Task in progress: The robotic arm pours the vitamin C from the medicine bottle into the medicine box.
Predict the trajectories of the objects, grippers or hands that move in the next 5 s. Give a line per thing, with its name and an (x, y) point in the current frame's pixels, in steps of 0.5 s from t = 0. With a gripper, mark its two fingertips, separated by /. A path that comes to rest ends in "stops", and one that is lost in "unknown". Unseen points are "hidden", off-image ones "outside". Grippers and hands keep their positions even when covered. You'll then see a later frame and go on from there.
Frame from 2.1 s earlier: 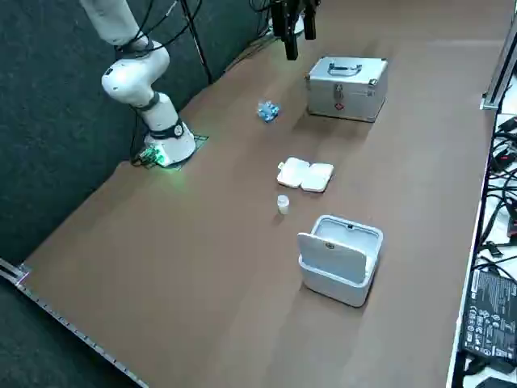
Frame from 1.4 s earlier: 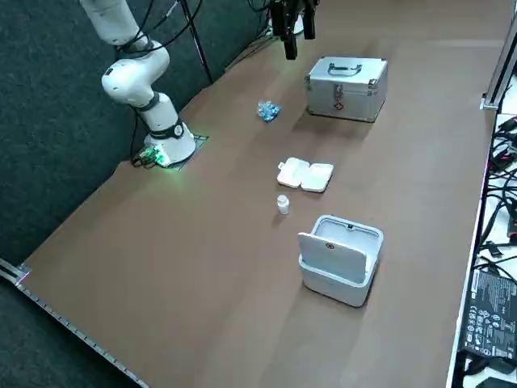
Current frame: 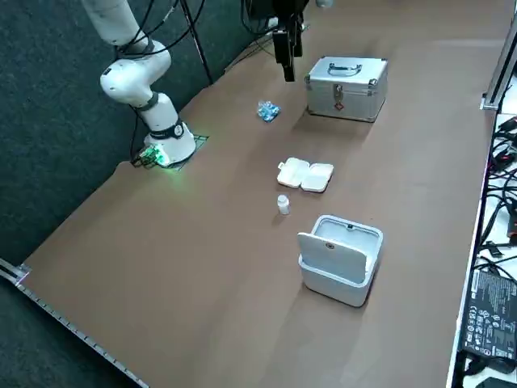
black two-finger gripper: (290, 80)/(298, 56) (298, 103)/(297, 79) (302, 120)/(297, 97) (306, 135)/(296, 115) (309, 151)/(296, 133) (304, 167)/(287, 150) (299, 180)/(279, 165) (295, 187)/(274, 170) (293, 194)/(271, 178) (295, 205)/(273, 189) (296, 206)/(275, 190)

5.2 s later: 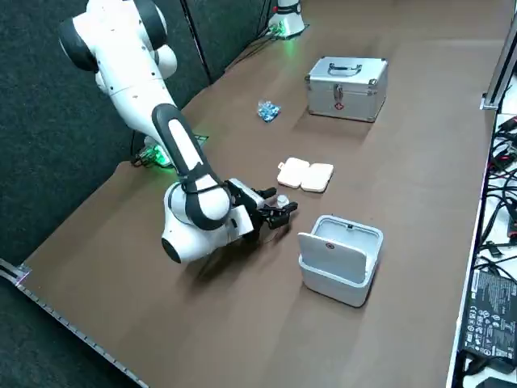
small white medicine bottle: (283, 205) (283, 205) (283, 205) (283, 205) (284, 205) (285, 205) (286, 204) (289, 200) (293, 195) (297, 189) (303, 180)
black two-finger gripper: (296, 206)/(275, 191) (297, 208)/(276, 193) (298, 210)/(277, 196) (298, 211)/(279, 197) (298, 209)/(280, 197) (297, 208)/(282, 197) (298, 206)/(285, 196) (302, 201)/(288, 193) (306, 197)/(291, 189) (311, 193)/(295, 184) (319, 185)/(302, 176)

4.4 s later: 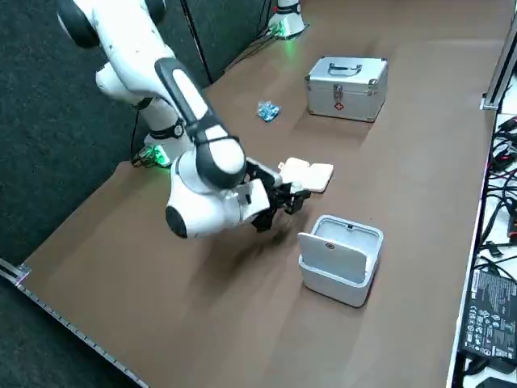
small white medicine bottle: (296, 191) (302, 182) (307, 173) (310, 171) (312, 169) (313, 167) stops
black two-finger gripper: (309, 194)/(294, 185) (317, 186)/(301, 177) (324, 179)/(307, 171) (324, 179)/(307, 170) (323, 179)/(307, 170) (322, 176)/(306, 169) (322, 173)/(305, 168) (322, 172)/(305, 168) stops

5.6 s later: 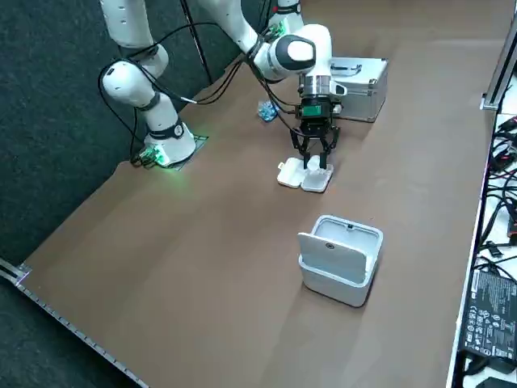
small white medicine bottle: (314, 163) (314, 163) (313, 163) (311, 163) (309, 163) (307, 164) (305, 166) (304, 168) (298, 173) (291, 179) (290, 185)
black two-finger gripper: (324, 168)/(305, 167) (324, 167)/(305, 167) (323, 167)/(305, 166) (320, 168)/(303, 165) (317, 170)/(301, 164) (316, 171)/(300, 164) (317, 171)/(301, 164) (317, 171)/(301, 163) (311, 176)/(295, 168) (302, 183)/(286, 175) (302, 188)/(286, 179)

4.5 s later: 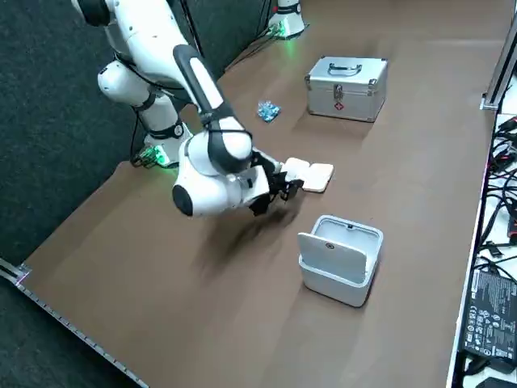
small white medicine bottle: (291, 179) (290, 185) (289, 191) (289, 193) (288, 195) stops
black two-finger gripper: (302, 183)/(286, 175) (302, 188)/(286, 179) (301, 193)/(286, 184) (301, 196)/(286, 186) (301, 197)/(285, 186) (301, 200)/(284, 188) (294, 200)/(279, 188) (291, 195)/(275, 182) (292, 187)/(277, 173) (297, 176)/(283, 159) (299, 165)/(289, 145)

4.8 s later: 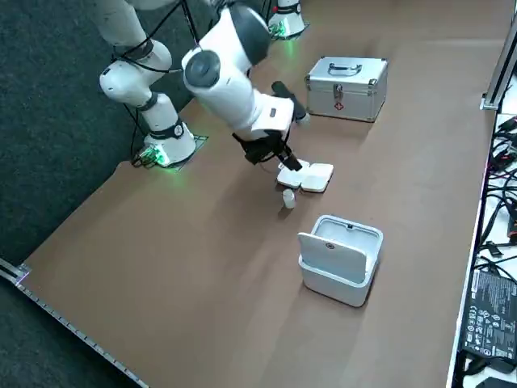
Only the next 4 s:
black two-finger gripper: (300, 169)/(288, 150) (298, 156)/(291, 134) (295, 137)/(293, 114) (288, 103)/(290, 83) (284, 83)/(290, 65) (282, 77)/(291, 60) (280, 71)/(292, 54) (280, 64)/(293, 48) (280, 57)/(295, 41)

